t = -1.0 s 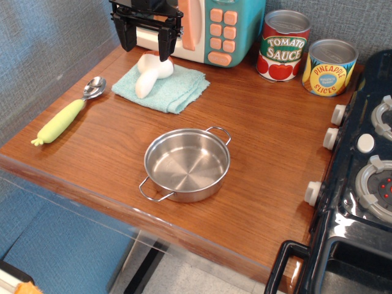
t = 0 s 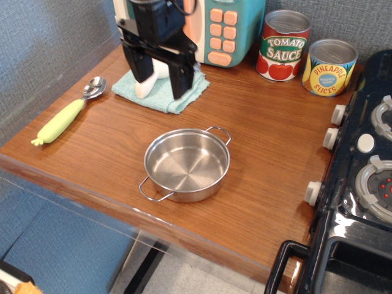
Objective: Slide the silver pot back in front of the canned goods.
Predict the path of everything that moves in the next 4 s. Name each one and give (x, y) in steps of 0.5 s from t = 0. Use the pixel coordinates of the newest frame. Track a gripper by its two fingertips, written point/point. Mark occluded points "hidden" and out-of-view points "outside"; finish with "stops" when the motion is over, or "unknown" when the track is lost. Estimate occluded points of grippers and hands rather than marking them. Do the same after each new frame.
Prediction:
silver pot: (187, 165) (187, 165) (187, 165) (166, 163) (171, 137) (234, 96) (264, 98) (268, 102) (268, 102)
black robot gripper: (143, 81)/(180, 98) (163, 139)/(195, 167) (175, 176)/(203, 211) (177, 185)/(190, 200) (190, 151)/(198, 160) (253, 109)/(260, 118) (281, 114)/(287, 123) (283, 109)/(303, 122) (265, 86)/(304, 107)

